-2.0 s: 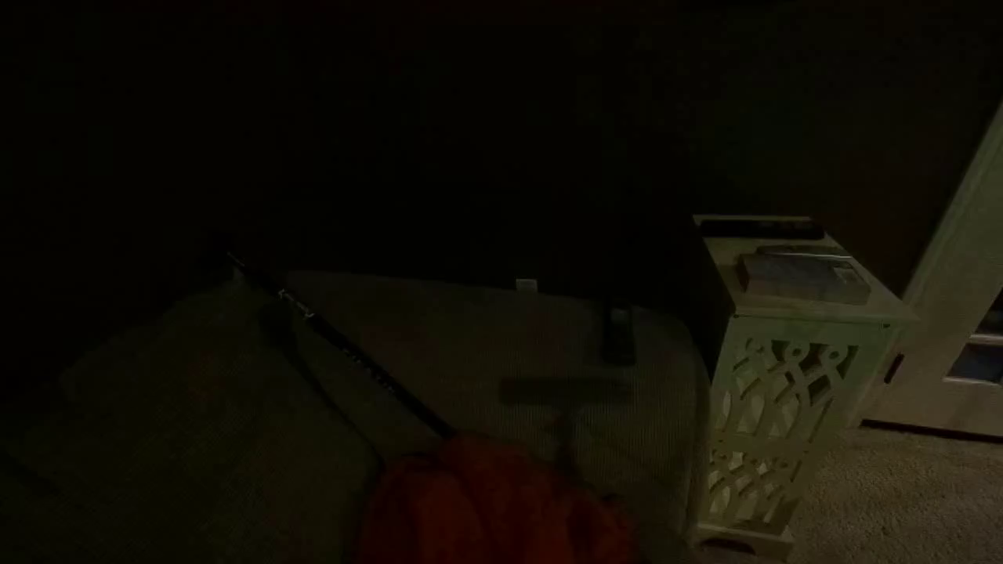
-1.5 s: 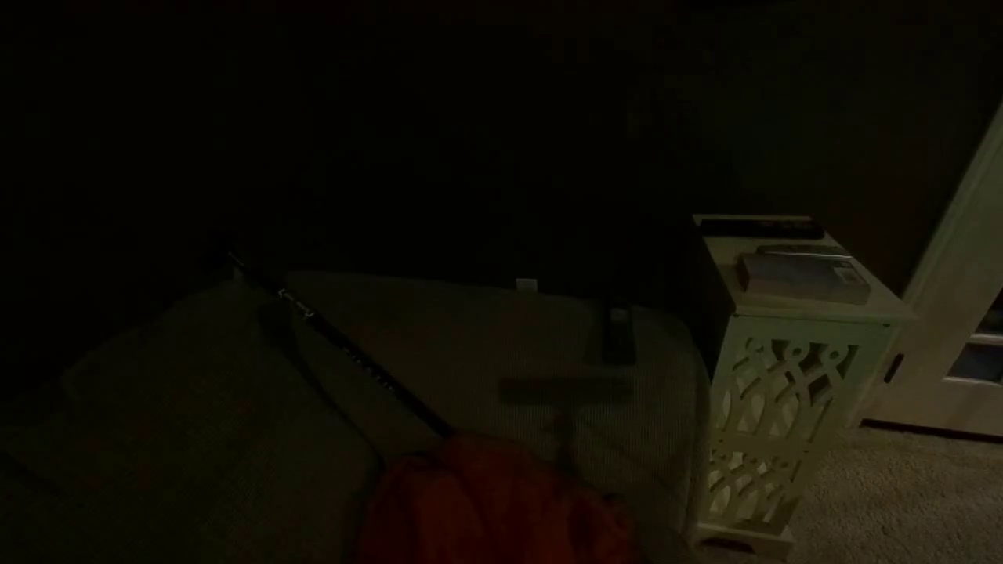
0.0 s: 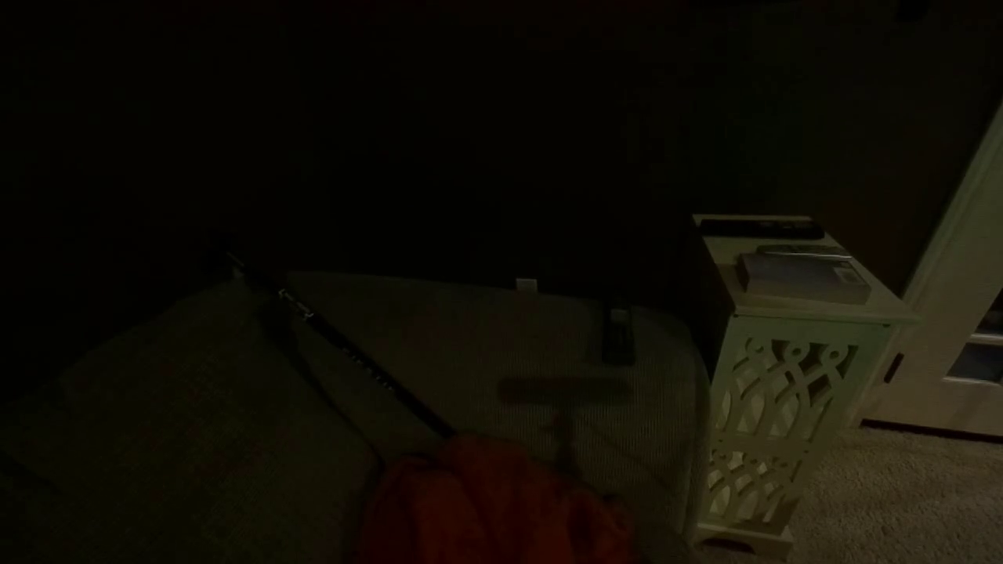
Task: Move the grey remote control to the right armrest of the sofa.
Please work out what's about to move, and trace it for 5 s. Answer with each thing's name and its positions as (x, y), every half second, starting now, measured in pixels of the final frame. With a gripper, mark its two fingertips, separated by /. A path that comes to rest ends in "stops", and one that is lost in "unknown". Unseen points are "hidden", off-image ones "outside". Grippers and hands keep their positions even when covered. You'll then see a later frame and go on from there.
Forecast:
gripper: outside/(910, 20) (911, 73)/(878, 98) (882, 104)/(847, 131) (878, 109)/(855, 131) (883, 166)/(883, 176) (871, 182)/(873, 191) (812, 210)/(825, 225) (803, 236)/(828, 254) (801, 237)/(829, 255) (790, 236)/(814, 258) (790, 243)/(810, 263)

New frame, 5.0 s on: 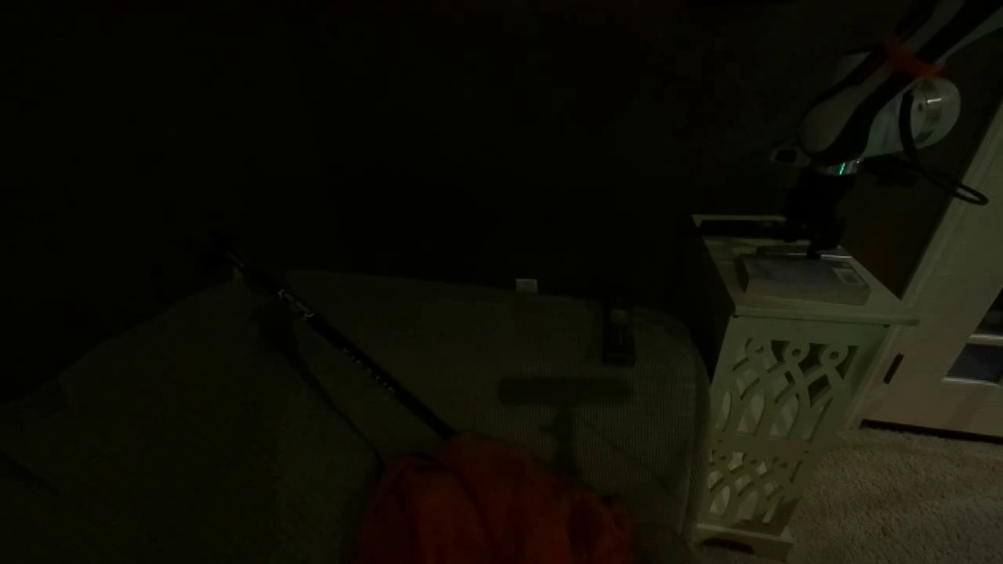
grey remote control: (802, 252) (799, 251) (770, 232) (724, 257) (708, 233) (701, 232) (669, 250) (634, 270) (650, 271) (622, 281) (595, 289)
gripper: (790, 243)/(810, 263) (796, 252)/(809, 264) (755, 226)/(770, 239) (712, 259)/(738, 265) (693, 239)/(716, 236) (691, 241)/(713, 239) (636, 257)/(640, 260) (638, 270)/(629, 274) (656, 271)/(639, 276) (626, 285)/(609, 284) (598, 286)/(572, 282)

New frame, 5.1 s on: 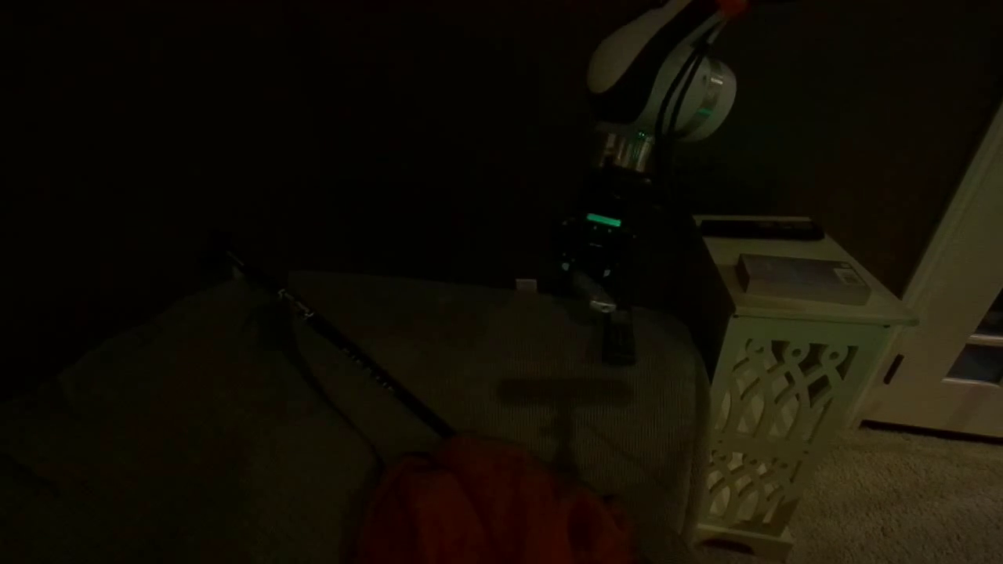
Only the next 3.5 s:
grey remote control: (591, 290) (578, 296) (568, 305) (565, 307) (566, 306) (568, 311) stops
gripper: (594, 289)/(567, 286) (587, 304)/(559, 298) (583, 309)/(557, 302) (577, 309)/(551, 305) (586, 305)/(560, 302) (589, 311)/(564, 309) (591, 308)/(551, 304) (576, 264)/(529, 261)

